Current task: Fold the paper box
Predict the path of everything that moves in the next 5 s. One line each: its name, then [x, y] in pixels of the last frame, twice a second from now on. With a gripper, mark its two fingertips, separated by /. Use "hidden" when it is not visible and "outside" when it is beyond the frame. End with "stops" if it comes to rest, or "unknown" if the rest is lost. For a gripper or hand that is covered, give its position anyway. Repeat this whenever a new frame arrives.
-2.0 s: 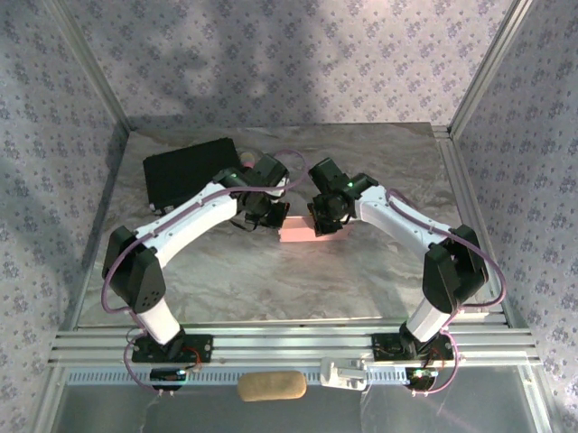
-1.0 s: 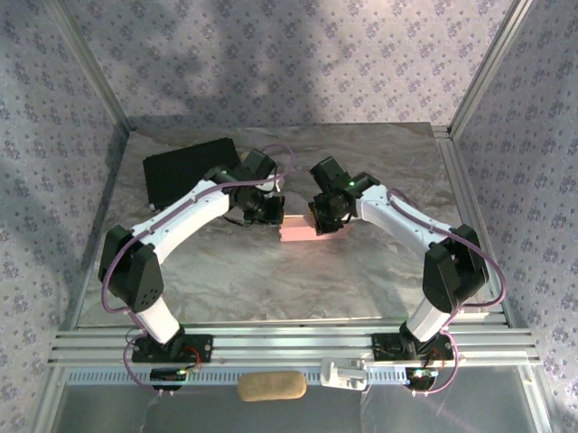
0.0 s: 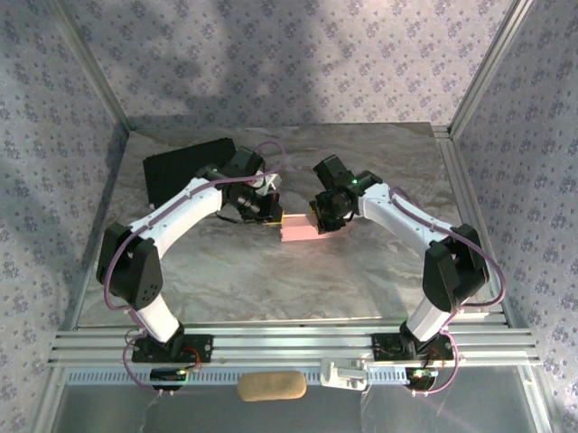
robot's right gripper: [315, 216]/[318, 228] [314, 216]/[318, 228] [314, 216]/[318, 227] [314, 216]/[318, 227] [315, 213]/[319, 227] [322, 196]/[334, 224] [355, 185]/[369, 194] [363, 199]/[373, 204] [354, 196]/[360, 202] [355, 196]/[364, 205] [351, 202]/[357, 208]

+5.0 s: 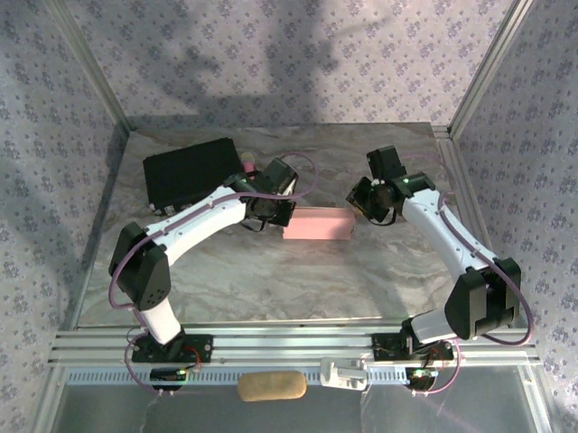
robot's left gripper: [282, 216]/[282, 216] [282, 218]/[282, 218] [282, 219]/[282, 219] [282, 219]/[282, 219] [282, 218]/[282, 218] [282, 218]/[282, 218] [276, 217]/[286, 221] [269, 216]/[281, 213] [286, 215]/[294, 211] [284, 219]/[294, 215] [278, 227]/[291, 222]
robot's right gripper: [351, 202]/[357, 208] [350, 204]/[356, 210] [351, 208]/[356, 213] [353, 209]/[360, 214] [346, 215]/[361, 238] [336, 205]/[345, 229] [336, 209]/[340, 221] [336, 208]/[340, 219] stops

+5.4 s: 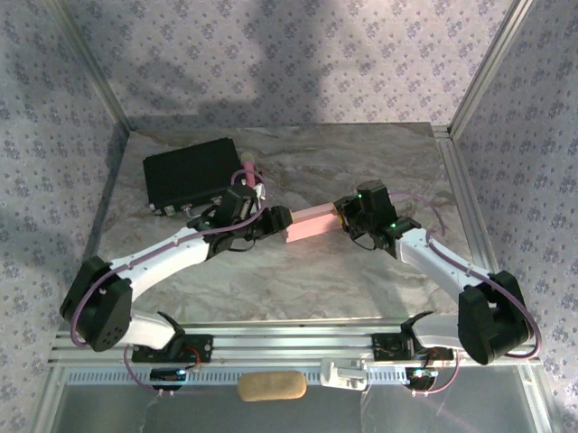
pink paper box: [319, 221] [319, 221] [319, 219] [319, 219] [320, 218] [331, 241] stops
robot's left gripper: [279, 225]/[291, 219] [285, 225]/[291, 222] [283, 223]/[289, 220] [278, 220]/[286, 215] [287, 217]/[287, 217] [300, 237]/[300, 237] [260, 235]/[283, 227] [167, 236]/[194, 218] [143, 239]/[177, 228] [154, 229]/[187, 224] [162, 211]/[193, 209]
robot's right gripper: [336, 207]/[338, 215] [336, 208]/[338, 214] [337, 209]/[338, 212] [337, 209]/[338, 212] [339, 209]/[340, 212] [360, 216]/[370, 238] [370, 222]/[391, 245] [405, 228]/[436, 243] [402, 222]/[433, 232] [397, 213]/[427, 219] [394, 203]/[425, 208]

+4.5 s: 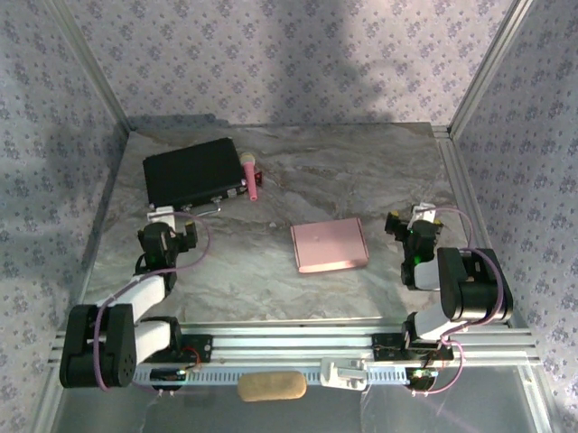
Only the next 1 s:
robot's left gripper: [154, 229]/[187, 224] [162, 211]/[194, 209] [160, 206]/[191, 202]
robot's right gripper: [397, 213]/[428, 219] [394, 203]/[425, 208] [391, 205]/[422, 209]

